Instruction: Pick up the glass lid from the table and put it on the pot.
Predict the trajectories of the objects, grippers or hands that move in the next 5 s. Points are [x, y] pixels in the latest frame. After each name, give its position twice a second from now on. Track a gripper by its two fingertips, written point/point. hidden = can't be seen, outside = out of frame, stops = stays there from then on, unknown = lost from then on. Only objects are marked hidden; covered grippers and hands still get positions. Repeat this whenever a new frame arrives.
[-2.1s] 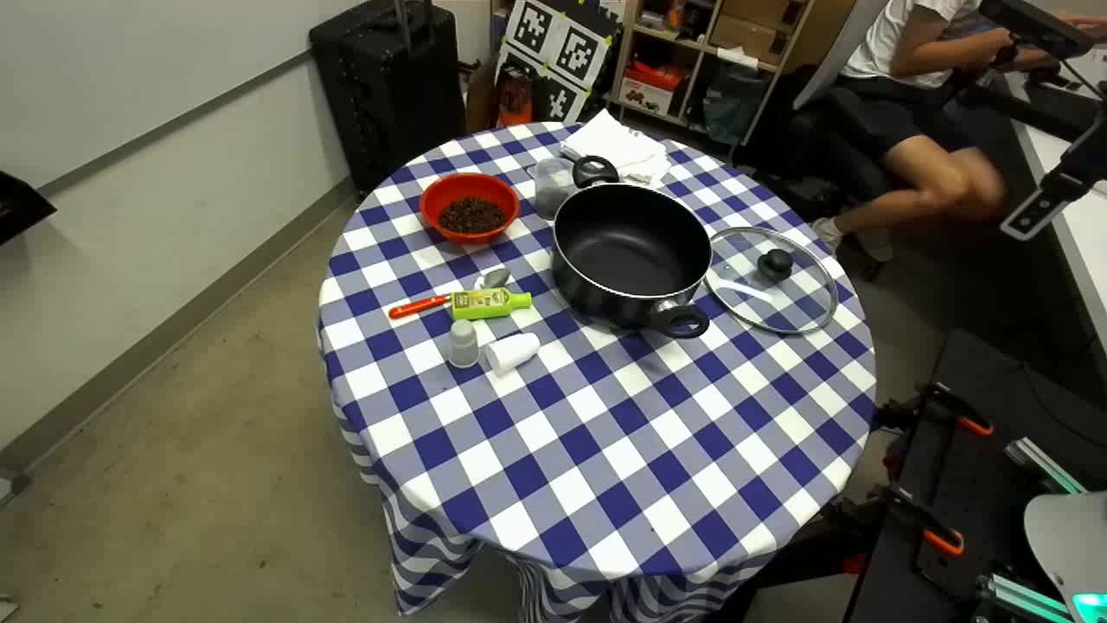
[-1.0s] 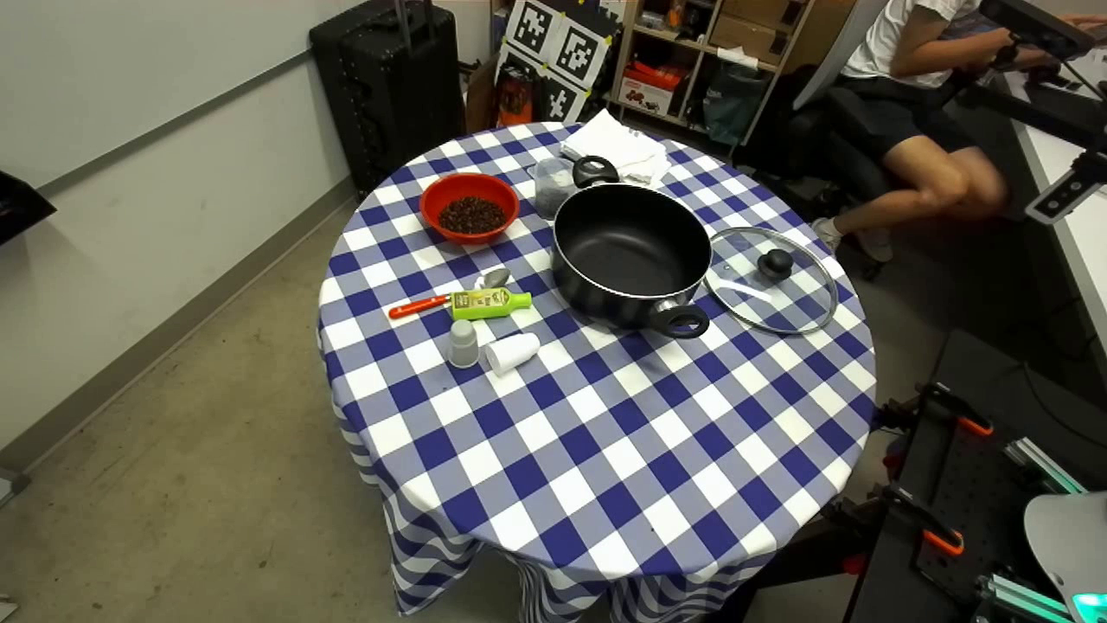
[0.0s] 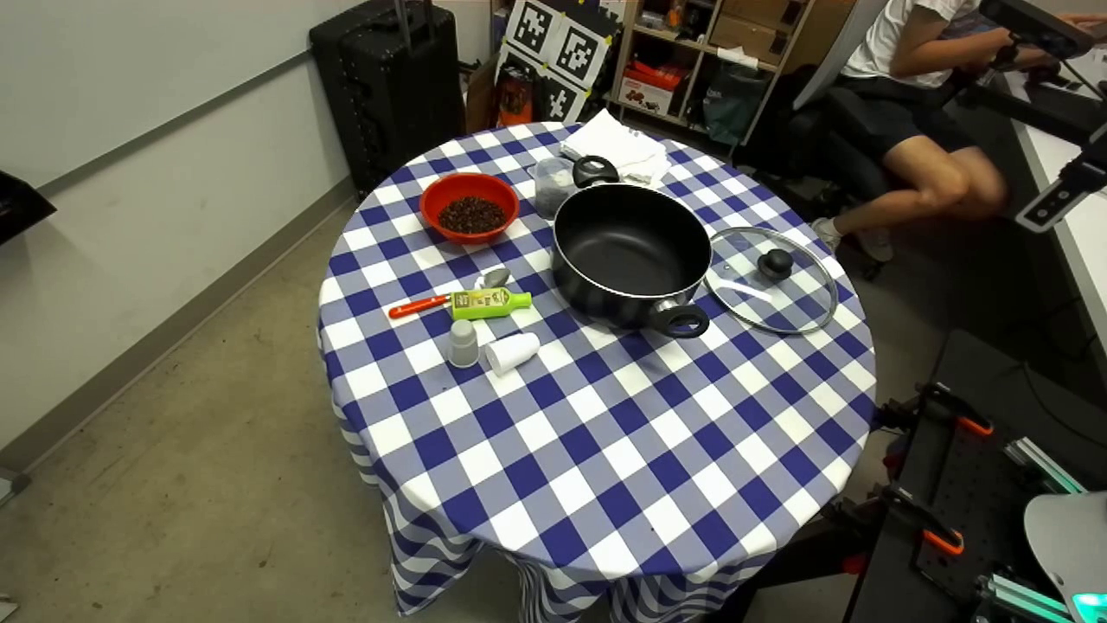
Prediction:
gripper: [1048, 204]/[1026, 222] [950, 233]/[913, 248] [866, 237]/[818, 244] [844, 245]/[794, 250] [829, 248]/[780, 248] [820, 250]/[770, 248] [812, 256]/[762, 253] [807, 261]/[757, 258] [803, 262]/[754, 259] [790, 266]/[763, 264] [789, 266]/[763, 264]

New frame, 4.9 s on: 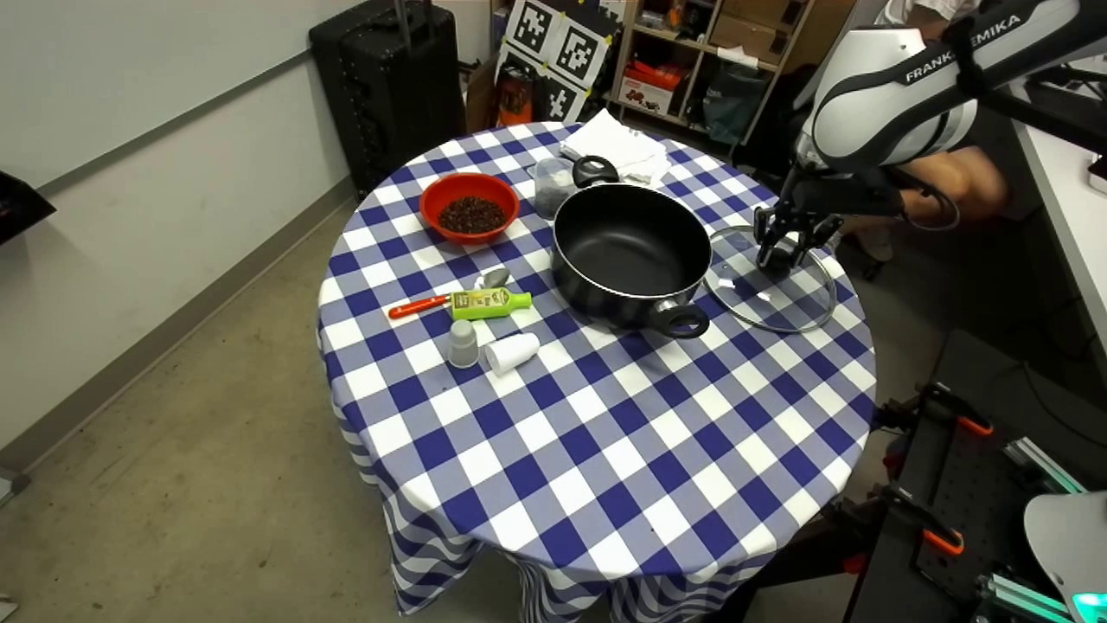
glass lid with black knob: [770, 279] [787, 265] [832, 216] [826, 177] [775, 173] [712, 188] [667, 202] [646, 215] [642, 222] stops
gripper: [789, 266]/[763, 264] [809, 252]/[783, 251] [859, 200]/[829, 201] [870, 145]/[839, 152] [812, 136]/[784, 148] [740, 153]/[716, 169] [692, 168]/[669, 185] [670, 184]/[647, 201] [664, 193]/[642, 208] [658, 188]/[636, 203] [654, 191]/[632, 206]

